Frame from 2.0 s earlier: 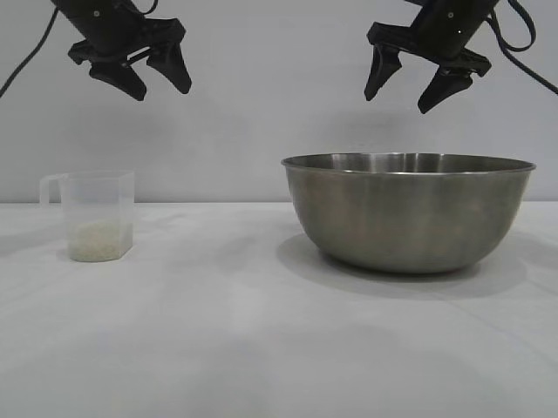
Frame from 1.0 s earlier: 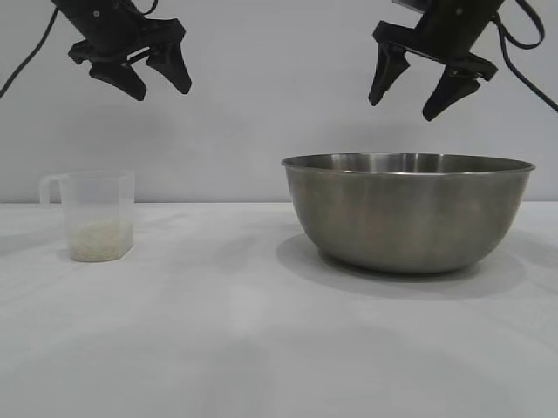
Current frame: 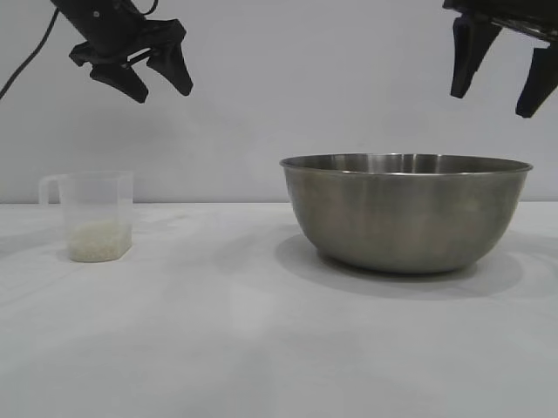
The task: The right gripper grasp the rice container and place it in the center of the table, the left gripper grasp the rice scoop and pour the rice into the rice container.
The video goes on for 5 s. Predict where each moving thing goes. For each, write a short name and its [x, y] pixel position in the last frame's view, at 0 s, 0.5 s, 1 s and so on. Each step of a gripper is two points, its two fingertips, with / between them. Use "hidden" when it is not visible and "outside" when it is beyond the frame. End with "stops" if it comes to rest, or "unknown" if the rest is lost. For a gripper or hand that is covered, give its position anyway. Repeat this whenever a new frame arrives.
stainless steel bowl: [407, 209] [407, 209] [407, 209] [404, 209] [378, 209] [344, 210] stops
right gripper: [457, 97]/[523, 117] [457, 137]/[526, 158] [457, 178]/[529, 199] [498, 186]/[510, 188] [472, 186]/[483, 188] [430, 183]/[462, 189] [405, 177]/[493, 193] outside outside outside outside

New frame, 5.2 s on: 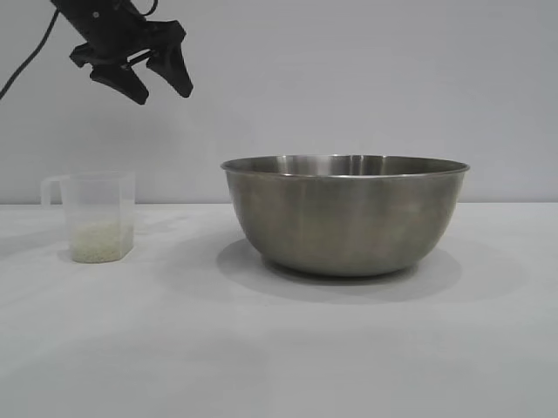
left gripper: [143, 103]/[187, 96] [126, 38]/[170, 29] outside outside outside outside [28, 104]/[32, 88] [24, 186]/[29, 167] [23, 229]/[29, 210] [41, 220]/[47, 201] [59, 210]/[64, 192]

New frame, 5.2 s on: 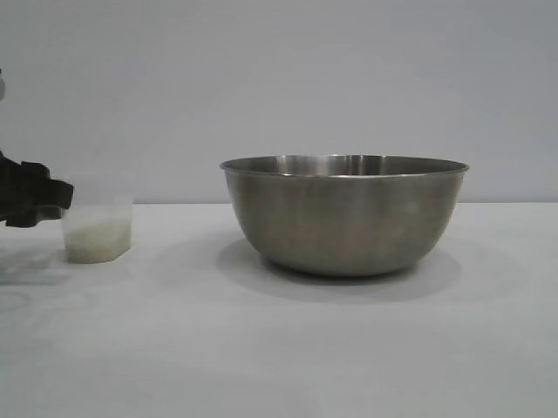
stainless steel bowl: [344, 211] [344, 211] [344, 211] [344, 211] [344, 211] [344, 211] [349, 211] [357, 212] stops
clear plastic measuring cup: [94, 216] [103, 214] [111, 211] [167, 146] [237, 61] [267, 116] [295, 171] [315, 152] [313, 121] [306, 66] [228, 13]
white rice: [98, 243] [102, 241] [107, 238] [159, 173] [226, 88] [248, 136] hidden hidden hidden hidden hidden
left gripper: [68, 206]/[72, 187] [89, 202]/[93, 185] [109, 199]/[114, 183] [167, 123]/[173, 111] [237, 24]/[244, 17] [304, 83]/[310, 73] [329, 145]/[337, 138] [342, 114]/[353, 104] [342, 81]/[352, 71] [333, 21]/[341, 12] outside

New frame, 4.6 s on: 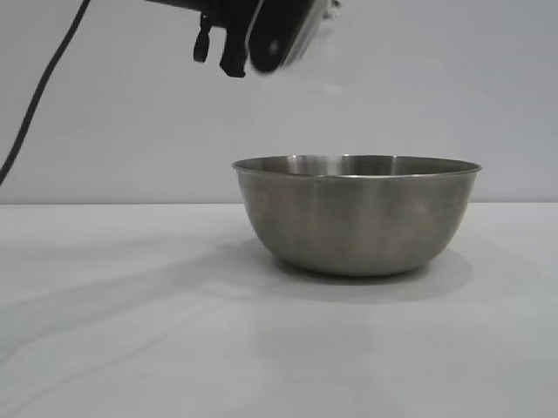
clear plastic measuring cup: [305, 59] [217, 6] [115, 77] [112, 138] [119, 178] [128, 213] [129, 220] stops
left gripper: [331, 14]/[339, 5] outside [118, 50]/[123, 34] [111, 114]/[114, 96] [110, 160]/[114, 141] [111, 202]/[115, 182] [79, 251]/[90, 215] outside outside outside outside

